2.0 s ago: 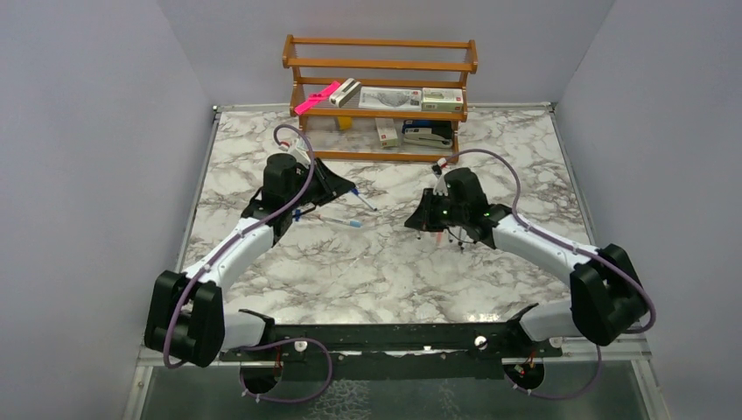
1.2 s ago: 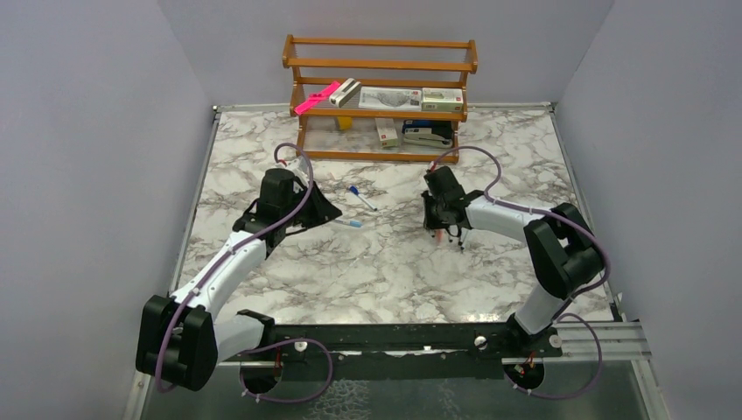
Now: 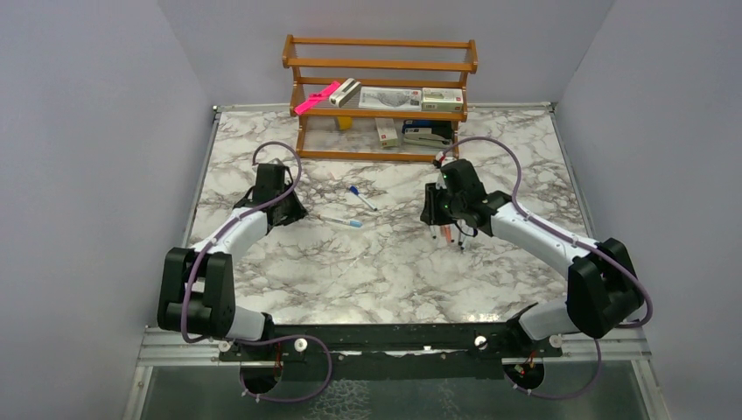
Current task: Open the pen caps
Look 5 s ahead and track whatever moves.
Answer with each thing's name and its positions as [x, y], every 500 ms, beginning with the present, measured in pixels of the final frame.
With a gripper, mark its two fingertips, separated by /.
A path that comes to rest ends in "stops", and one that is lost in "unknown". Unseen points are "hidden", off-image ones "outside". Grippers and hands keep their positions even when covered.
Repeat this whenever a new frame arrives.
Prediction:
robot's left gripper: [302, 214]/[305, 212] [287, 215]/[290, 213] [284, 215]/[293, 211] [290, 203]/[304, 195] [298, 213]/[325, 200] [304, 218]/[331, 205] [306, 229]/[333, 216] [308, 255]/[334, 246] [311, 268]/[335, 264] [313, 271]/[338, 267] [307, 275]/[333, 269]
robot's right gripper: [422, 217]/[431, 216] [414, 225]/[422, 224] [410, 227]/[417, 226] [411, 240]/[421, 237] [407, 246]/[421, 241] [404, 258]/[424, 248] [403, 263]/[423, 254] [404, 257]/[426, 250] [396, 240]/[423, 240] [399, 245]/[427, 248] [376, 211]/[401, 208]

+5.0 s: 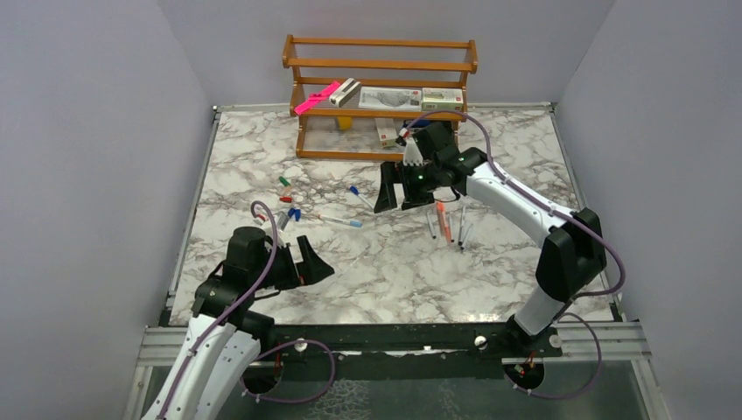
white pen (light blue cap type): [336, 220] [336, 220] [336, 220] [336, 220] [336, 220] [370, 237] [378, 216] [376, 215] [374, 210] stops
light blue pen cap: [356, 224] [356, 224] [356, 224] [356, 224] [356, 224] [379, 253] [386, 232] [386, 233] [385, 234] hidden hidden
robot's left gripper: [308, 275]/[333, 269] [302, 239]/[330, 229] [302, 219]/[331, 206] [301, 217]/[329, 204] [301, 219]/[329, 206] [305, 226]/[332, 214] [321, 236]/[343, 225] [344, 234]/[362, 223] [373, 235]/[390, 227] [389, 233]/[397, 229] [395, 232]/[397, 231]
robot's right gripper: [376, 211]/[401, 209] [368, 209]/[386, 202] [338, 209]/[353, 199] [327, 220]/[340, 208] [331, 222]/[336, 216] [362, 240]/[365, 237] [371, 212]/[374, 211] [373, 209]/[375, 210] [369, 203]/[371, 204] [373, 206]/[374, 207] [375, 205]/[377, 207]

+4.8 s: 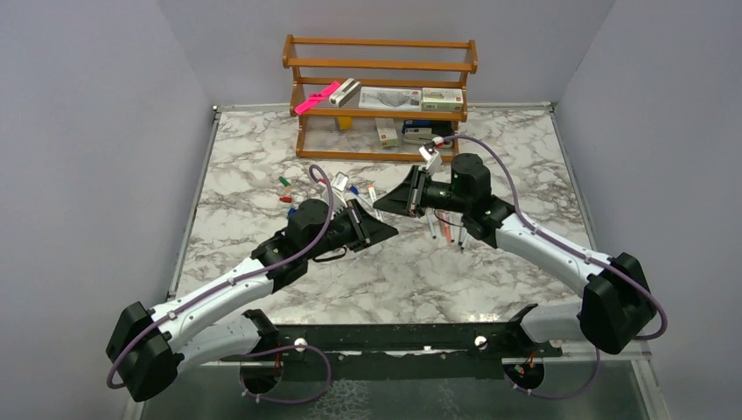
white pen (light blue cap type): [377, 207] [380, 209] [386, 215] [393, 222] [400, 226] [410, 221] [421, 215] [426, 214] [423, 223] [427, 224] [436, 225]
grey pen with black tip: [430, 224] [430, 224] [430, 224] [430, 224] [430, 224] [430, 224] [430, 224] [430, 224] [431, 224] [435, 223] [446, 223]
robot's left gripper: [395, 232]/[396, 231] [397, 237]/[399, 236] [405, 252]/[407, 251] [407, 254]/[409, 254] [406, 258]/[408, 258] [401, 270]/[402, 270] [394, 279]/[396, 279] stops
robot's right gripper: [374, 206]/[376, 207] [377, 208]/[385, 213] [381, 216]/[386, 218] [386, 225]/[388, 226] [387, 225]/[389, 226] [406, 192]/[408, 194] [410, 183]/[413, 184] [426, 211]/[429, 211] [417, 220]/[421, 220] [424, 223]/[427, 222] [434, 223]/[439, 222]

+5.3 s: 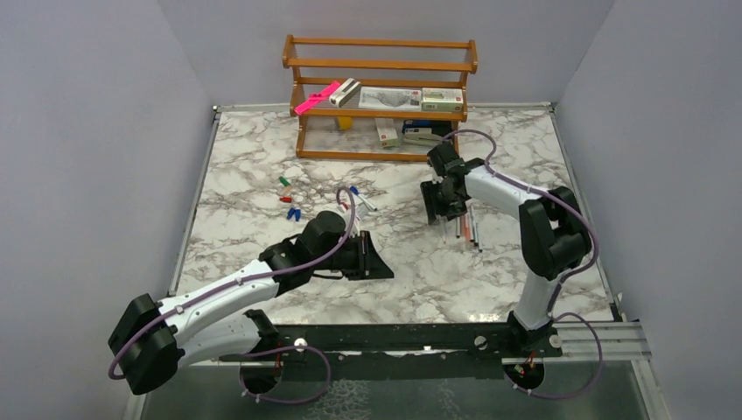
grey pen with black tip: [457, 223] [467, 223] [477, 224] stops
orange highlighter: [464, 222] [474, 221] [484, 220] stops
orange and white pen: [467, 227] [479, 228] [491, 229] stops
white pen with dark tip: [473, 226] [486, 226] [500, 226] [505, 224] [508, 223] [505, 224] [502, 226] stops
white pen with blue tip: [478, 236] [494, 235] [510, 234] [515, 235] stops
robot's left gripper: [390, 275]/[393, 275] [371, 234]/[374, 233] [335, 220]/[338, 220] [310, 205]/[313, 204] [311, 207]/[316, 206] [310, 207]/[316, 206] [301, 188]/[316, 184] [308, 200]/[338, 193] [312, 215]/[343, 210] [311, 225]/[341, 219] [320, 232]/[349, 227]
robot's right gripper: [431, 221]/[448, 218] [430, 201]/[450, 198] [459, 202]/[479, 204] [507, 197]/[524, 207] [512, 209]/[528, 221] [508, 209]/[523, 221] [499, 213]/[514, 225] [495, 215]/[509, 227] [498, 200]/[512, 212] [488, 198]/[501, 207] [434, 191]/[447, 194]

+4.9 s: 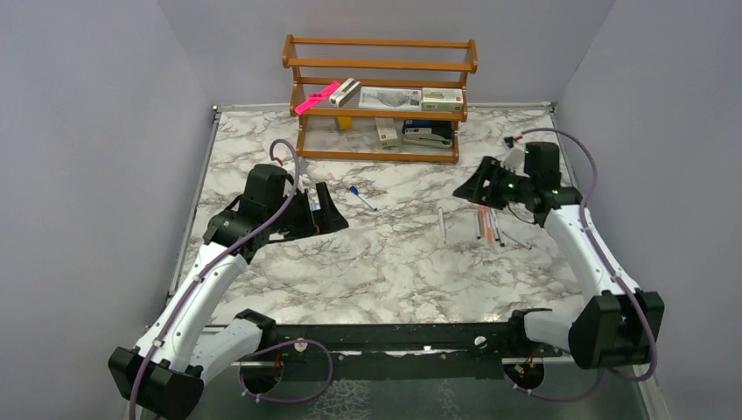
white pen with dark blue cap: [363, 198] [363, 198] [363, 198] [363, 198] [363, 198] [363, 198] [363, 198] [375, 214] [382, 230] [378, 243] [377, 248]
robot's left gripper: [318, 229]/[347, 224] [323, 233]/[352, 229] [323, 239]/[351, 235] [322, 242]/[350, 237] [323, 242]/[350, 237] [323, 242]/[351, 237] [325, 243]/[352, 237] [326, 244]/[353, 238] [330, 249]/[355, 243] [348, 251]/[364, 239] [352, 244]/[364, 229]
robot's right gripper: [454, 193]/[468, 198] [387, 196]/[399, 193] [370, 202]/[379, 199] [360, 199]/[370, 196] [361, 202]/[370, 198] [362, 200]/[370, 196] [362, 201]/[367, 198] [374, 212]/[376, 210] [387, 233]/[389, 232] [380, 249]/[382, 248] [376, 250]/[378, 249]

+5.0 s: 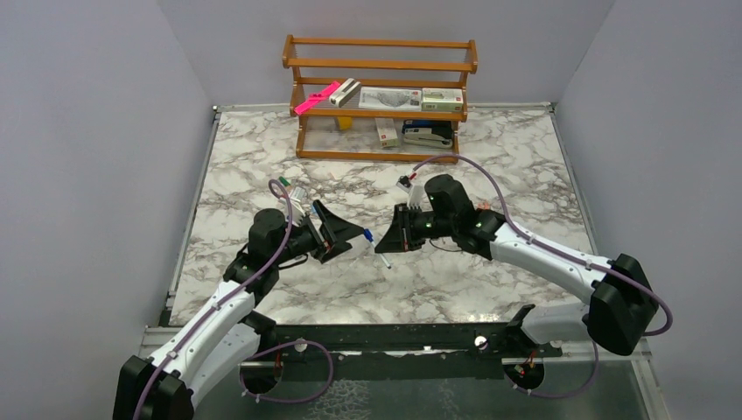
robot's left gripper: [352, 244]/[364, 229] [354, 242]/[365, 227] [357, 240]/[366, 228] [362, 237]/[367, 230] [365, 235]/[368, 231] [367, 235]/[369, 233] [369, 237]/[371, 235] [377, 236]/[379, 233] [380, 241]/[383, 239] [382, 239]/[385, 237] [381, 235]/[384, 233]

